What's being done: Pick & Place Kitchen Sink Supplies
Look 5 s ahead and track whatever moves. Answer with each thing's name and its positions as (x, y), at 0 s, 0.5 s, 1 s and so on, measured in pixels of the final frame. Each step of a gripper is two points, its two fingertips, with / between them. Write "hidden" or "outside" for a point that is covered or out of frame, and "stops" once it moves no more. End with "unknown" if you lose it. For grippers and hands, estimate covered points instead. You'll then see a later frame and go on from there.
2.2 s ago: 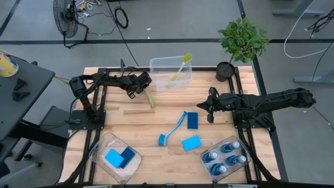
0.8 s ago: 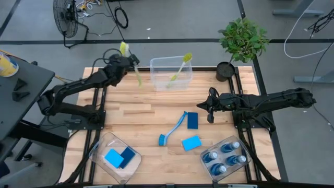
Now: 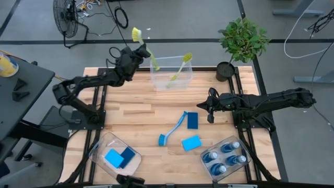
yellow-green dish brush: (146, 48) (151, 55) (156, 58) (156, 61) stops
robot's left gripper: (145, 44)/(146, 43) (151, 52)/(152, 51) (154, 55)/(155, 54) (155, 57)/(158, 55) (157, 55)/(160, 52) (175, 55)/(177, 57) (179, 65)/(180, 69) (170, 83)/(170, 87) (155, 79)/(156, 83) (147, 74)/(149, 78) (144, 75)/(145, 79)
robot's right gripper: (197, 106)/(197, 106) (197, 106)/(197, 106) (197, 105)/(197, 104) (197, 105)/(197, 105) (197, 105)/(197, 105) (197, 105)/(197, 105) (197, 107)/(197, 107) (197, 109)/(197, 108) (195, 114)/(194, 108) (186, 121)/(184, 114) (183, 122)/(179, 115)

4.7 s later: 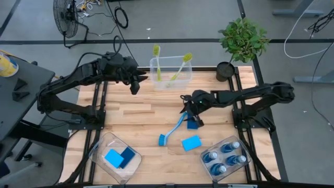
blue dish brush: (173, 130) (173, 130) (173, 130) (173, 130) (173, 130) (171, 128) (165, 122) (155, 104) (154, 80) (161, 57) (159, 60)
robot's left gripper: (146, 73)/(148, 77) (142, 75)/(144, 79) (141, 74)/(143, 78) (141, 73)/(143, 77) (140, 73)/(142, 77) (140, 72)/(142, 76) (140, 71)/(142, 75) (131, 66)/(133, 70) (125, 68)/(127, 71) (129, 72)/(132, 76) (129, 70)/(131, 74)
robot's right gripper: (184, 121)/(181, 114) (184, 125)/(179, 118) (182, 125)/(178, 120) (179, 128)/(174, 123) (178, 129)/(174, 124) (177, 127)/(175, 125) (172, 124)/(171, 123) (162, 107)/(162, 105) (157, 86)/(158, 84) (167, 62)/(168, 61) (162, 66)/(163, 64)

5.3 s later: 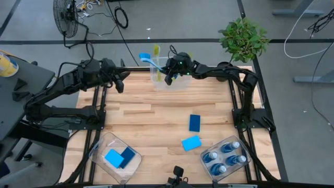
blue dish brush: (158, 66) (158, 72) (163, 76) stops
robot's right gripper: (160, 71)/(161, 69) (159, 75)/(161, 70) (159, 72)/(161, 66) (171, 83)/(171, 75) (191, 108)/(188, 100) (196, 120)/(193, 113) (192, 121)/(190, 114) (192, 121)/(191, 114) (193, 121)/(192, 115) (193, 119)/(193, 115) (193, 117)/(193, 116)

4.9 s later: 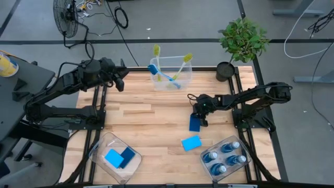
dark blue sponge: (195, 123) (189, 121) (176, 110) (164, 90) (159, 80) (158, 79) (157, 80) (158, 81) (156, 87) (151, 97) (147, 107)
robot's left gripper: (127, 68)/(130, 71) (127, 68)/(130, 71) (127, 67)/(130, 70) (128, 67)/(131, 70) (131, 67)/(135, 73) (143, 73)/(146, 80) (152, 80)/(155, 87) (154, 82)/(156, 86) (155, 83)/(155, 83) (155, 83)/(155, 83) (152, 94)/(152, 95)
robot's right gripper: (193, 117)/(193, 116) (190, 116)/(190, 116) (176, 105)/(176, 105) (167, 82)/(167, 82) (166, 71)/(166, 71) (164, 72)/(164, 72) (163, 73)/(163, 73) (163, 75)/(163, 75) (162, 76)/(162, 76) (161, 79)/(162, 75) (167, 76)/(169, 66)

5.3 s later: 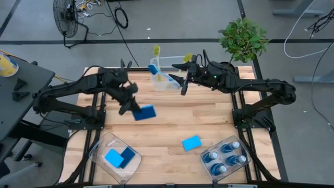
dark blue sponge: (144, 113) (127, 140) (117, 152) (118, 153) (122, 152) (126, 150) stops
robot's left gripper: (142, 112)/(142, 112) (127, 139)/(127, 140) (116, 149)/(115, 150) (113, 152)/(112, 154) (118, 146)/(115, 154) (117, 141)/(115, 148) (139, 108)/(138, 116) (148, 86)/(149, 93) (147, 83)/(149, 89) stops
robot's right gripper: (169, 74)/(172, 66) (169, 75)/(172, 67) (169, 75)/(172, 67) (169, 75)/(172, 67) (169, 76)/(172, 68) (169, 77)/(172, 69) (172, 97)/(172, 89) (184, 115)/(180, 108) (184, 129)/(179, 123) (186, 138)/(182, 131) (187, 145)/(183, 139)

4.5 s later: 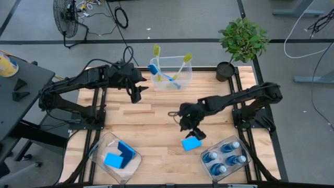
light blue sponge: (192, 143) (192, 143) (192, 144) (192, 144) (190, 142) (181, 120) (172, 97) (170, 80) (173, 66) stops
robot's left gripper: (147, 80)/(149, 88) (147, 80)/(149, 87) (147, 79)/(149, 86) (147, 79)/(149, 86) (147, 79)/(149, 85) (150, 74)/(153, 81) (152, 67)/(156, 76) (155, 64)/(160, 74) (158, 61)/(164, 70) (167, 62)/(174, 70) (167, 62)/(173, 69)
robot's right gripper: (186, 138)/(182, 131) (187, 145)/(183, 139) (187, 146)/(183, 140) (186, 145)/(184, 143) (183, 142)/(183, 142) (176, 117)/(176, 117) (169, 91)/(169, 91) (170, 72)/(170, 72) (175, 58)/(175, 58) stops

